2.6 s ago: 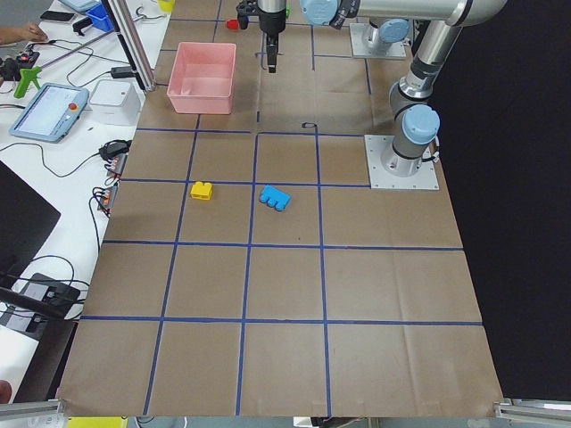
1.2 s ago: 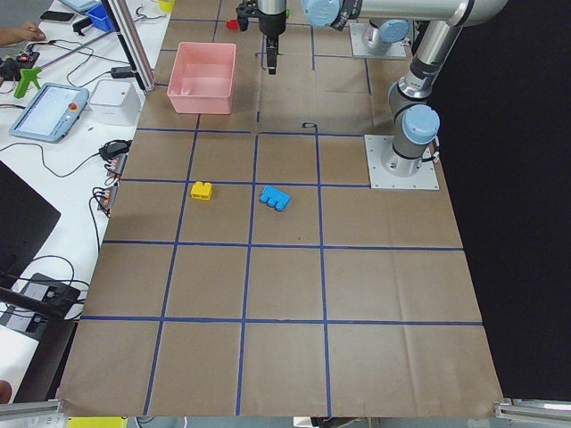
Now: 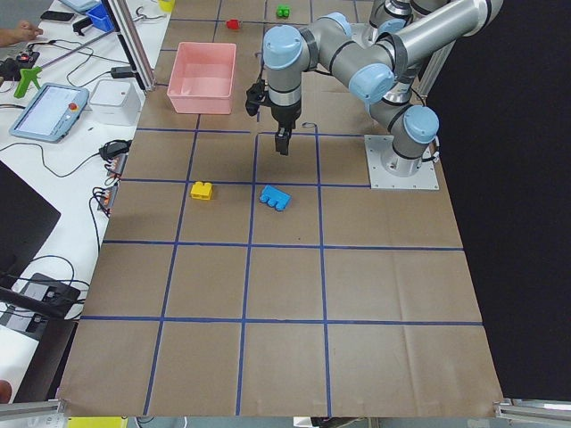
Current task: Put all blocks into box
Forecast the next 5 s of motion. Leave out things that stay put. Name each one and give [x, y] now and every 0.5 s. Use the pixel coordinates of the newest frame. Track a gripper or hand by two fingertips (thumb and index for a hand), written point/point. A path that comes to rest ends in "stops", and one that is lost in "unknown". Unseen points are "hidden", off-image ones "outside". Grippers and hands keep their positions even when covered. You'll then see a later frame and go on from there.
blue block: [275, 198] [275, 198] [275, 198] [275, 198] [275, 198] [275, 198] [275, 198] [276, 199] [270, 197] [248, 162] [223, 119]
robot's left gripper: [285, 154]/[292, 130] [281, 162]/[295, 139] [268, 161]/[287, 143] [265, 177]/[284, 161] [262, 190]/[277, 173] [260, 201]/[275, 185] [263, 204]/[278, 188] [266, 204]/[277, 193] [262, 202]/[272, 192] [240, 180]/[250, 167] [212, 133]/[220, 119]
robot's right gripper: outside outside outside outside [281, 5]/outside [283, 9]/outside [285, 15]/[285, 5] [285, 16]/[284, 7] [285, 16]/[285, 8] [283, 7]/[283, 0] outside

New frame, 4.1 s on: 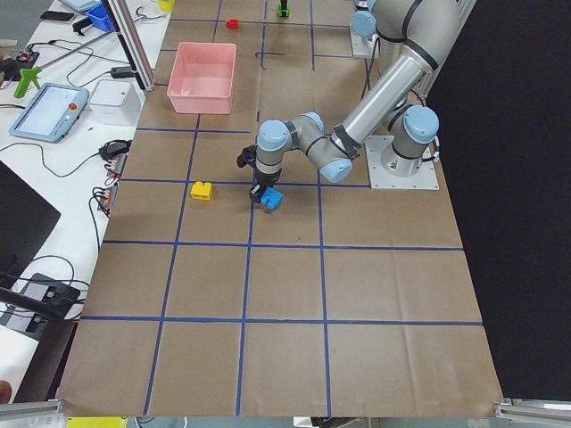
blue block: [269, 196] [243, 153] [217, 110] [198, 79] [200, 86] [201, 93] [202, 94] [202, 94] hidden hidden hidden
green block: [283, 11] hidden hidden hidden hidden hidden hidden [221, 72] stops
robot's left gripper: [259, 201]/[269, 191] [235, 170]/[244, 157] [206, 123]/[213, 109] [190, 81]/[193, 69] [193, 80]/[194, 69] [193, 83]/[195, 68] [188, 76]/[190, 57] [183, 99]/[188, 78] [183, 140]/[192, 119] [182, 161]/[192, 139] [186, 178]/[195, 157]
robot's right gripper: [285, 15]/[285, 8] [282, 2]/outside outside outside [227, 18]/[228, 12] [217, 38]/[219, 35] [215, 40]/[220, 38] [214, 31]/[217, 27] [225, 7]/outside [229, 10]/outside [233, 26]/[235, 16]

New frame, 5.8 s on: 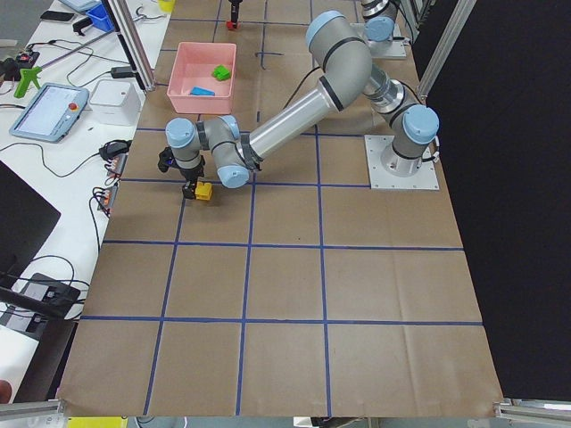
yellow block: [202, 191] [202, 190] [202, 185] [200, 166] [199, 148] [197, 129] [197, 106] [196, 83] [198, 70] [201, 69] [206, 74]
red block: [232, 24] [231, 24] [231, 24] hidden hidden hidden hidden hidden [224, 83] stops
robot's left gripper: [194, 197]/[201, 177] [197, 198]/[203, 179] [200, 197]/[204, 183] [196, 188]/[201, 174] [195, 157]/[201, 143] [193, 137]/[198, 122] [192, 111]/[194, 98] [193, 89]/[195, 77] [197, 73]/[197, 62] [201, 76]/[201, 66] [201, 75]/[201, 59]
robot's right gripper: [236, 28]/[237, 19] [235, 29]/[236, 22] [232, 23]/[233, 19] [229, 4]/[229, 0] [221, 23]/[223, 20] [206, 57]/[209, 56] [206, 59]/[210, 57] [208, 49]/[213, 46] [232, 20]/[233, 12] outside [283, 3]/outside

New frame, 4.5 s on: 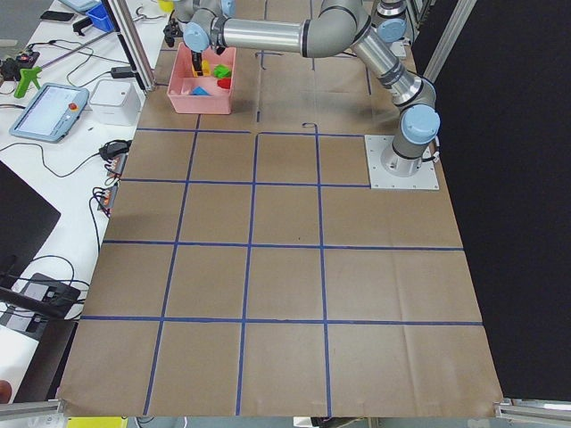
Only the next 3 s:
yellow block: [201, 69] [205, 74] [210, 78] [215, 83] stops
human hand: outside outside outside [28, 23]/[34, 29] [33, 27]/[39, 32] [37, 29]/[44, 35] [37, 29]/[43, 35]
robot's left gripper: [201, 76]/[201, 65] [201, 76]/[201, 61] [200, 67]/[201, 50] [225, 73]/[229, 54] [256, 69]/[259, 50] [262, 68]/[265, 50] [262, 69]/[264, 50]
robot's right gripper: outside [281, 2]/outside outside outside stops

